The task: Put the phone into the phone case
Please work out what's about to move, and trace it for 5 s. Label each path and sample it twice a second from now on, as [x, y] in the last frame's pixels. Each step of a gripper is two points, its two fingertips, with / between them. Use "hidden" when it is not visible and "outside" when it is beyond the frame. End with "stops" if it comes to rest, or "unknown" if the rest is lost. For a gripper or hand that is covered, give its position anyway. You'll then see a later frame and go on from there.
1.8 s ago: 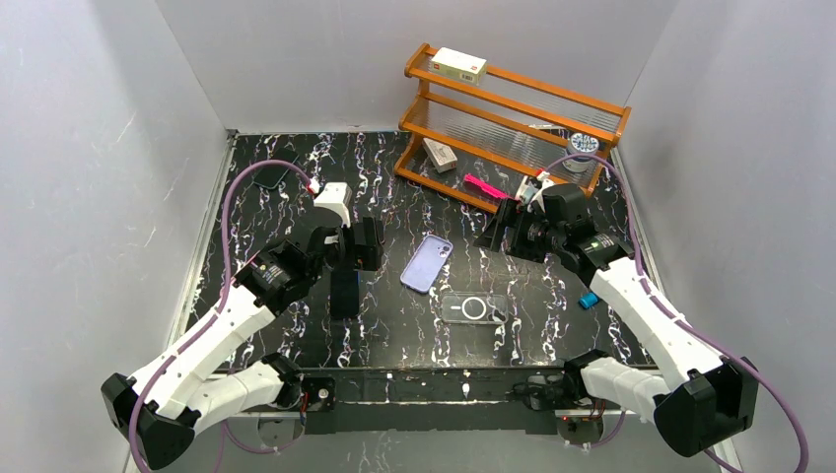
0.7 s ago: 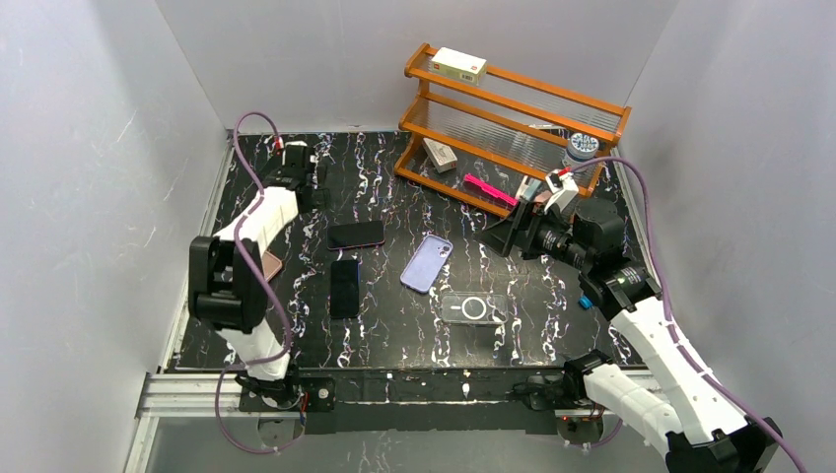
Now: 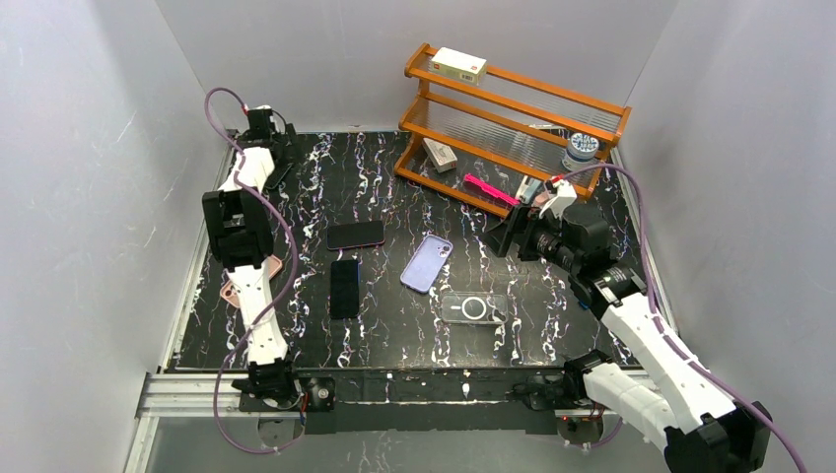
black-screened teal phone: [276, 167] [276, 167] [276, 167] [281, 172] [286, 177] [294, 182] [300, 185] [306, 192] [322, 204] [337, 205] [348, 206]
robot's left gripper: [264, 170]/[296, 160] [262, 166]/[293, 157] [260, 166]/[291, 158] [264, 172]/[294, 164] [269, 176]/[300, 170] [281, 188]/[313, 187] [287, 194]/[317, 195] [293, 198]/[318, 196] [316, 222]/[341, 217] [334, 220]/[355, 209] [347, 221]/[364, 206]
robot's right gripper: [481, 235]/[509, 236] [475, 232]/[503, 234] [473, 235]/[500, 239] [476, 236]/[503, 240] [477, 235]/[503, 240] [476, 235]/[502, 240] [479, 236]/[504, 241] [480, 236]/[503, 244] [460, 240]/[476, 250] [415, 230]/[425, 236] [381, 221]/[391, 225]

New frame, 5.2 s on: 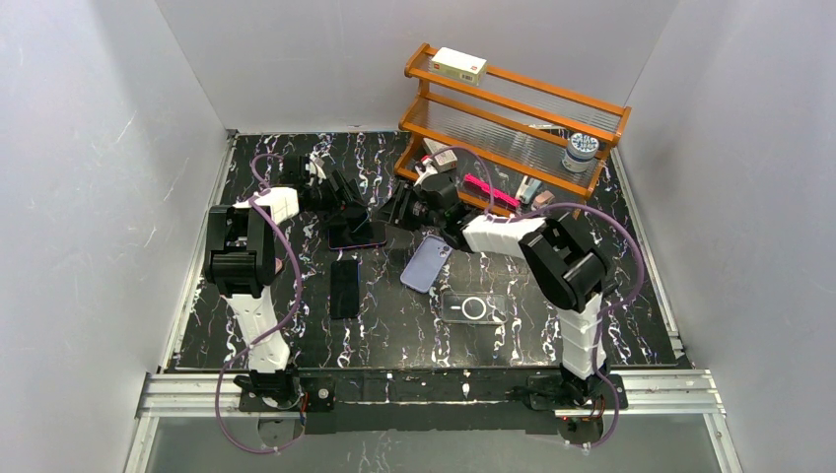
black-screened teal phone: [351, 206] [355, 207] [357, 209] [371, 209] [423, 206] [463, 225] [479, 243] [492, 258] [492, 261] [476, 276] [455, 303]
clear phone case with white ring: [474, 308] [474, 308] [474, 308] [474, 308] [474, 308] [474, 308] [474, 308] [474, 310] [471, 319] [449, 330] [426, 327]
robot's left gripper: [349, 221]/[366, 206] [353, 222]/[368, 206] [353, 224]/[368, 207] [355, 208]/[375, 187] [363, 222]/[387, 209] [405, 286]/[428, 285] [424, 316]/[444, 318] [431, 315]/[444, 317] [438, 310]/[440, 311] [413, 315]/[415, 315] [393, 314]/[395, 314]
robot's right gripper: [374, 215]/[384, 219] [369, 216]/[378, 218] [367, 216]/[367, 216] [381, 215]/[381, 215] [445, 210]/[445, 210] [478, 237]/[478, 237] [498, 264]/[498, 264] [507, 270]/[507, 270] [509, 273]/[509, 273] [492, 287]/[492, 287] [475, 306]/[475, 306]

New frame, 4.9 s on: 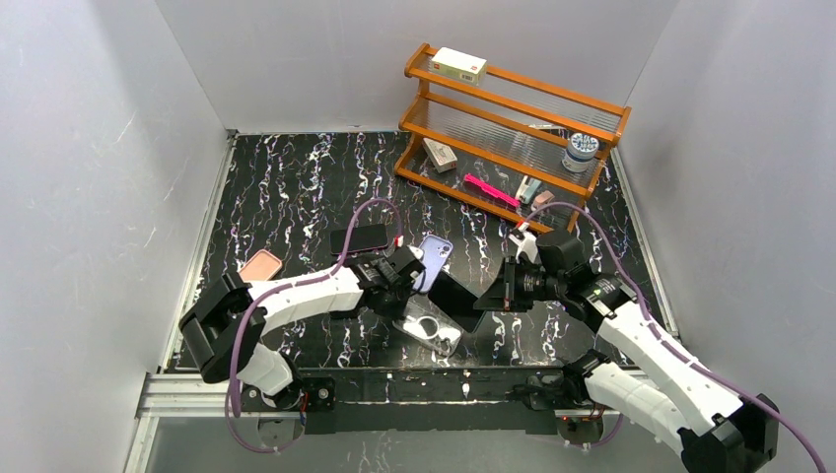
black-screened teal phone: [456, 301] [448, 317] [433, 321] [421, 318] [414, 316] stops
clear phone case with white ring: [428, 328] [410, 321] stops
robot's left gripper: [394, 314]/[396, 315] [377, 311]/[379, 311] [370, 297]/[381, 296] [371, 310]/[390, 306] [376, 309]/[396, 305] [378, 311]/[393, 308] [378, 312]/[393, 309] [379, 312]/[393, 309] [380, 311]/[392, 308] [375, 304]/[392, 300] [378, 324]/[393, 318]
robot's right gripper: [476, 305]/[476, 305] [467, 319]/[467, 319] [454, 321]/[454, 321] [443, 319]/[443, 319] [436, 315]/[436, 315] [436, 310]/[447, 313] [445, 309]/[452, 310] [442, 321]/[445, 322] [440, 327]/[444, 328] [435, 307]/[446, 308] [434, 310]/[440, 309]

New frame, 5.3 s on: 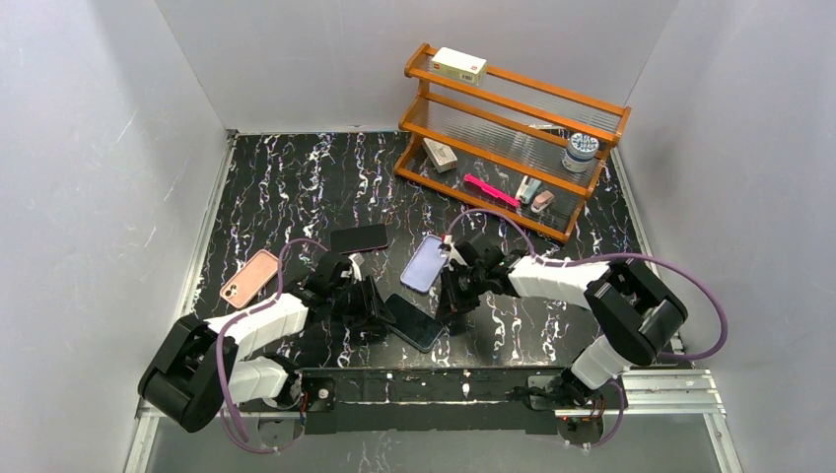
robot's right gripper: [437, 318]/[437, 318] [431, 313]/[444, 314] [420, 316]/[439, 317] [409, 318]/[425, 321] [408, 315]/[421, 321] [406, 317]/[423, 323] [403, 313]/[418, 322] [403, 311]/[416, 321] [385, 309]/[397, 317] [386, 308]/[397, 315] [392, 312]/[405, 316]

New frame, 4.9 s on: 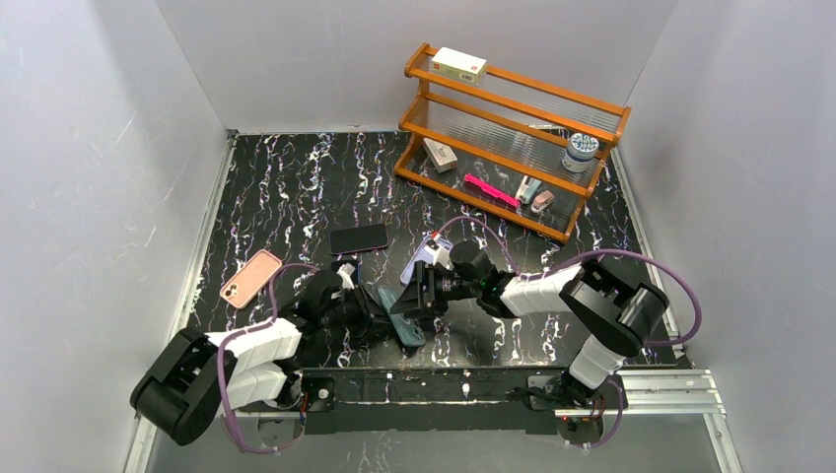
black-screened teal phone: [400, 316] [407, 316] [418, 318] [423, 320] [423, 322] [427, 311] [434, 283] [429, 279] stops
clear phone case with white ring: [400, 316] [407, 316] [419, 318] [425, 320] [423, 322] [427, 311] [434, 283] [429, 279] stops
robot's left gripper: [396, 323]/[399, 320] [404, 324]/[408, 321] [411, 324]/[416, 321] [418, 321]/[423, 318] [419, 318]/[424, 315] [408, 287]/[427, 279] [408, 287]/[424, 278] [421, 281]/[425, 274] stops
robot's right gripper: [391, 311]/[403, 315] [395, 314]/[410, 317] [402, 316]/[420, 318] [413, 317]/[425, 318] [426, 322]/[428, 322] [427, 307]/[428, 308] [438, 279]/[439, 279] [431, 280]/[431, 280] [431, 283]/[433, 287] [438, 304]/[438, 304] [438, 301]/[439, 305]

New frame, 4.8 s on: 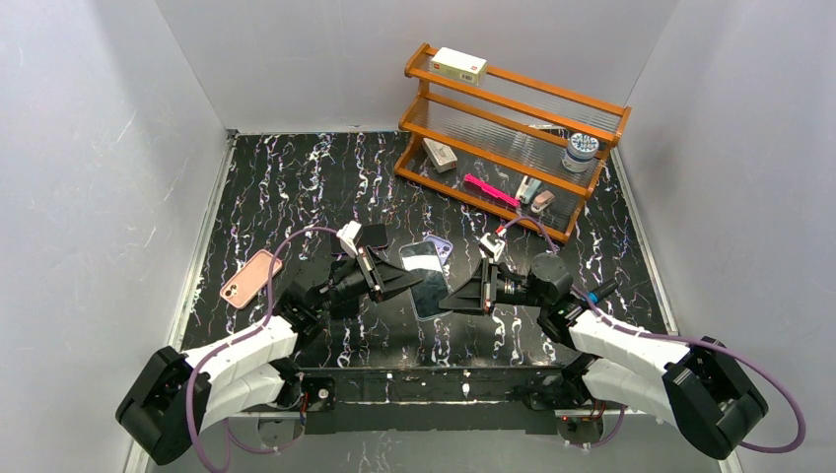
black-screened teal phone: [426, 280] [426, 285] [427, 272] [428, 266] [428, 268] [428, 274] [428, 284] [432, 305] [433, 303] [454, 289] [470, 296]
clear phone case with white ring: [426, 280] [426, 285] [427, 272] [428, 266] [428, 268] [428, 274] [428, 284] [432, 305] [433, 303] [454, 290] [470, 296]
robot's left gripper: [421, 276]/[421, 275] [421, 283]/[422, 281] [418, 288]/[419, 280] [417, 291]/[418, 286] [417, 292]/[417, 289] [413, 298]/[417, 293] [403, 278]/[418, 275] [391, 277]/[410, 284] [393, 277]/[412, 284] [361, 268]/[397, 271] [335, 276]/[375, 276]
robot's right gripper: [438, 304]/[438, 304] [435, 296]/[436, 299] [433, 286]/[433, 286] [436, 278]/[436, 278] [436, 279]/[436, 279] [437, 284]/[437, 284] [437, 297]/[438, 297] [443, 315]/[443, 315] [443, 314]/[443, 314] [469, 295]/[469, 295] [477, 302]/[478, 303]

